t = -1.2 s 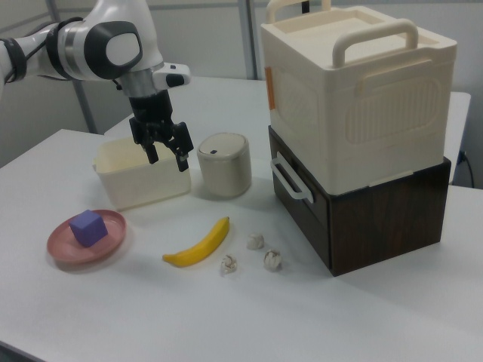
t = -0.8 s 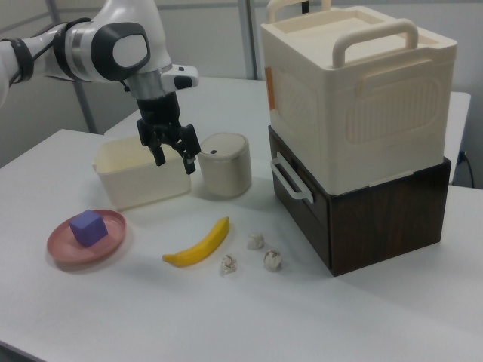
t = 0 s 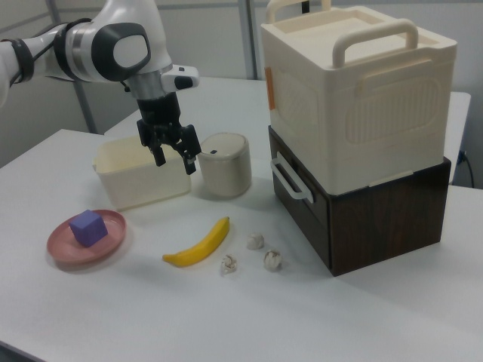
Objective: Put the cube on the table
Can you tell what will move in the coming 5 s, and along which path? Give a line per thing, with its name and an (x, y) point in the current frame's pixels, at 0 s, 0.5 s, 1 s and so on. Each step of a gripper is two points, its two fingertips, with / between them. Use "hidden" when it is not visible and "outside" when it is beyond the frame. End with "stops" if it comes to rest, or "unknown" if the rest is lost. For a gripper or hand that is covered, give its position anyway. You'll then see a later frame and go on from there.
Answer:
gripper: (192, 173)/(165, 166) (192, 173)/(165, 166) (193, 173)/(165, 166) (193, 173)/(165, 166) (193, 173)/(165, 166) (193, 173)/(165, 166) (193, 173)/(165, 166) (185, 174)/(157, 166) (149, 174)/(120, 168) (132, 188)/(106, 181) (116, 196)/(91, 189)

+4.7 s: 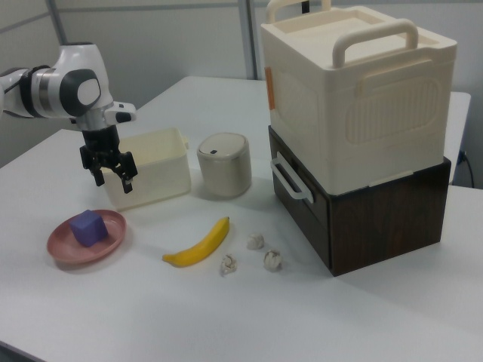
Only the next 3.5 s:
purple cube: (88, 228) (88, 228) (88, 228) (104, 220) (128, 209) (149, 214) (171, 219) (186, 223)
gripper: (129, 193)/(103, 186) (109, 201)/(85, 195) (102, 230)/(79, 223) (95, 226)/(81, 222) (144, 215)/(128, 210) (184, 217)/(161, 206) (185, 188)/(160, 178) (214, 174)/(185, 164)

